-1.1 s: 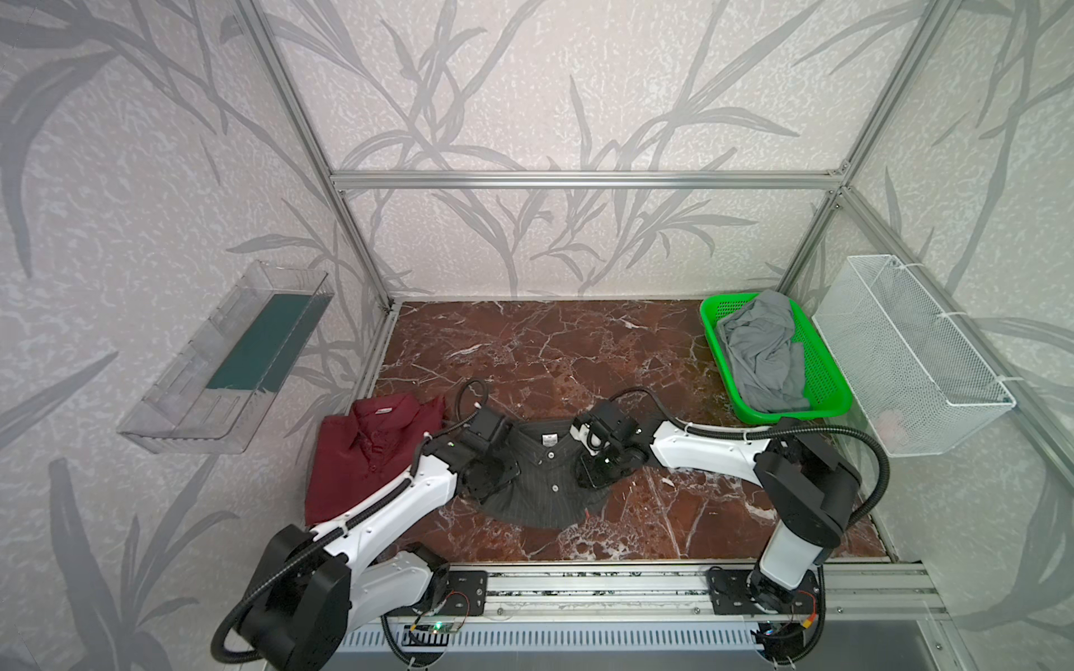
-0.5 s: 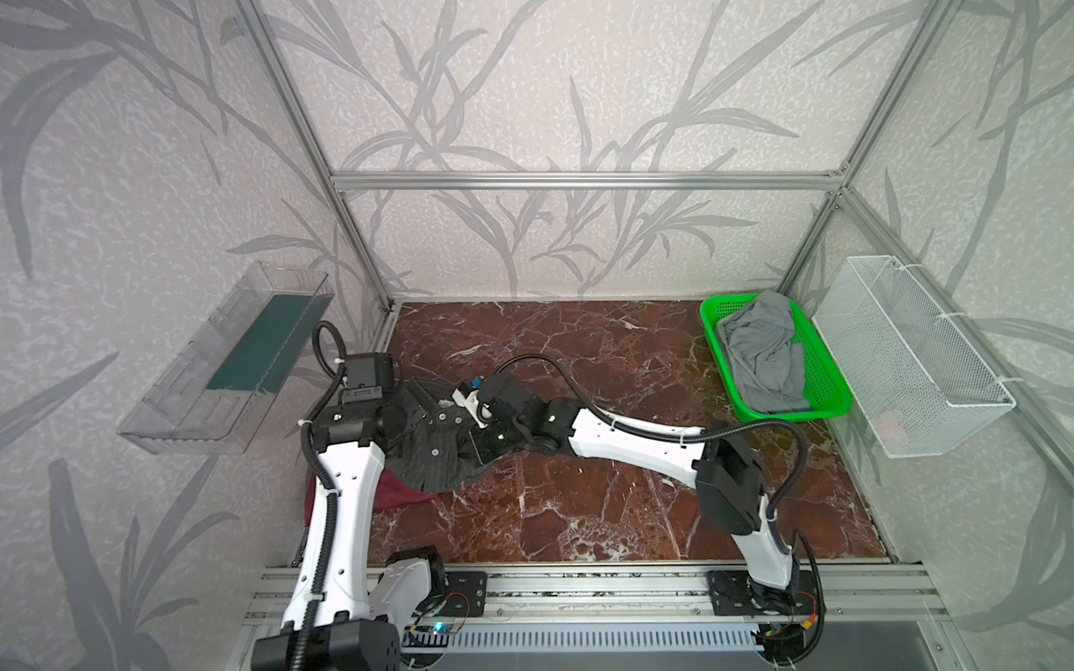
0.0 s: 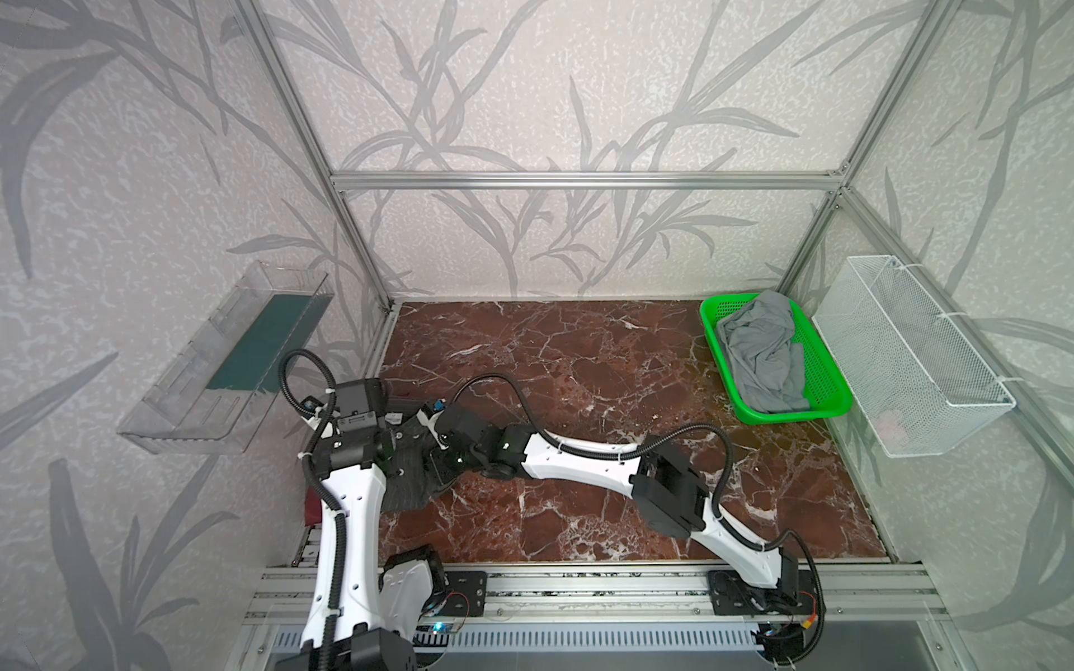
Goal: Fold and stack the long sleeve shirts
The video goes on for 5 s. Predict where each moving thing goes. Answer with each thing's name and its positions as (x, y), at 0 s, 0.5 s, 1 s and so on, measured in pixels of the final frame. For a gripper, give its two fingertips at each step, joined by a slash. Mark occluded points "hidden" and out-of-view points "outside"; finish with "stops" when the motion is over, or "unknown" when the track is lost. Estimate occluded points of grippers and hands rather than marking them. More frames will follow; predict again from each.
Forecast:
left gripper: (354, 456)/(349, 461) (347, 433)/(341, 442) (400, 403)/(388, 423) (424, 402)/(414, 424) (443, 393)/(450, 421) (448, 393)/(457, 419) (453, 392)/(462, 416) (456, 390)/(465, 414) stops
right gripper: (426, 463)/(431, 470) (411, 459)/(416, 468) (409, 463)/(415, 476) (423, 450)/(434, 471) (475, 396)/(493, 428) (621, 398)/(625, 423) (707, 398)/(704, 417) (705, 393)/(701, 413) stops

